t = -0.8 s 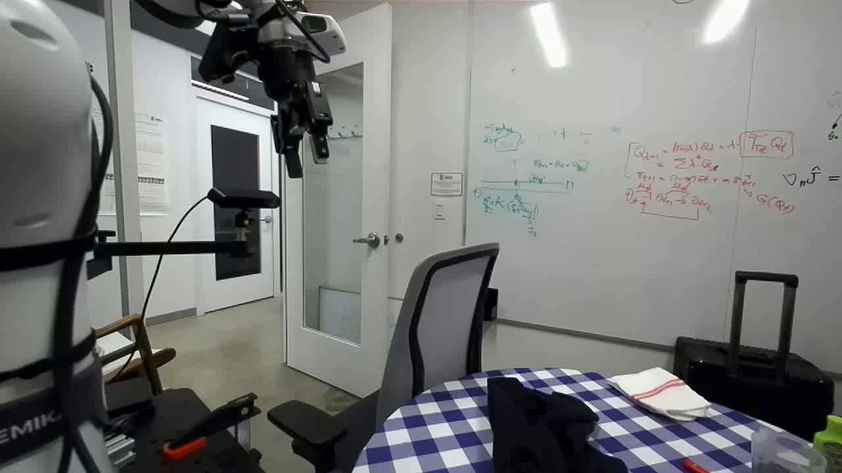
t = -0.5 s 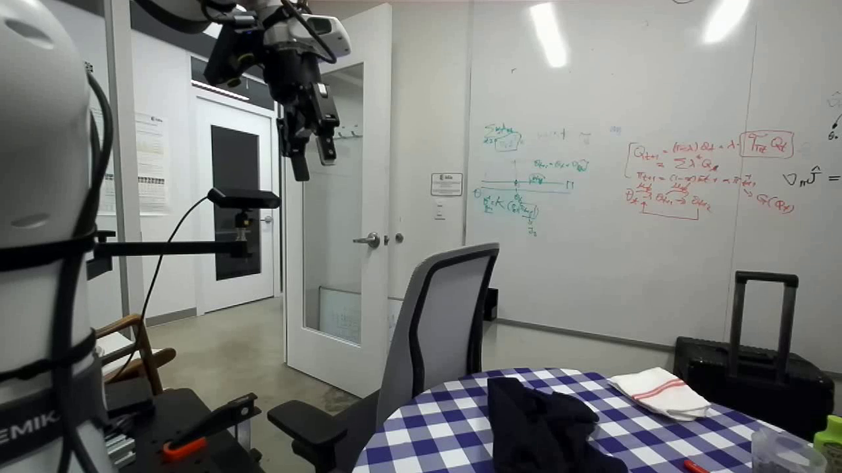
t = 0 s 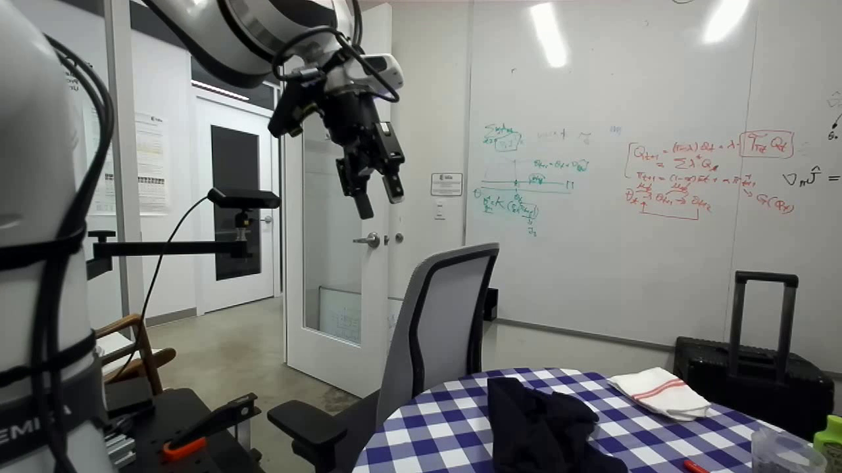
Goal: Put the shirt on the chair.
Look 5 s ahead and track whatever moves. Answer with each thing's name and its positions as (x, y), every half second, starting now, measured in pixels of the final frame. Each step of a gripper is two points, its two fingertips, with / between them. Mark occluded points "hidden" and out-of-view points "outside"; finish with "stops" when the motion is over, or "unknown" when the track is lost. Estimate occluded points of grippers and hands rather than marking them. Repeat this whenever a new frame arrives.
gripper: (400, 201)/(372, 217) (445, 223)/(412, 239) (444, 225)/(412, 242) (477, 226)/(447, 252) (511, 265)/(481, 284) (545, 304)/(510, 319) (560, 324)/(522, 345) (567, 338)/(530, 362) (561, 363)/(523, 384) (553, 376)/(513, 394) (556, 392)/(522, 405)

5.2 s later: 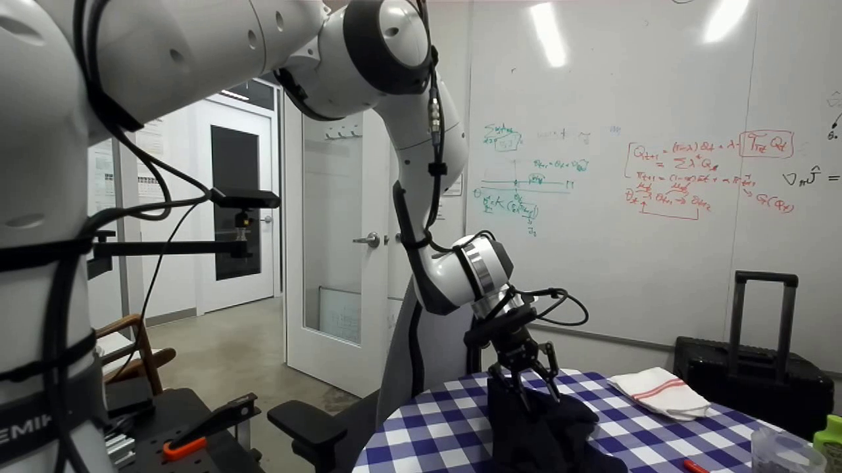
black shirt: (545, 432) (545, 432) (548, 426) (561, 393) (557, 342) (540, 298) (511, 263) (483, 231) (468, 249) (474, 265) (479, 277)
gripper: (557, 399)/(532, 408) (552, 409)/(551, 409) (575, 374)/(573, 375) (593, 279)/(592, 279) (583, 201)/(582, 201) (564, 122)/(564, 123) (517, 90)/(516, 91) (442, 108)/(441, 109) (406, 159)/(401, 162) (424, 163)/(406, 174) (473, 154)/(448, 169)

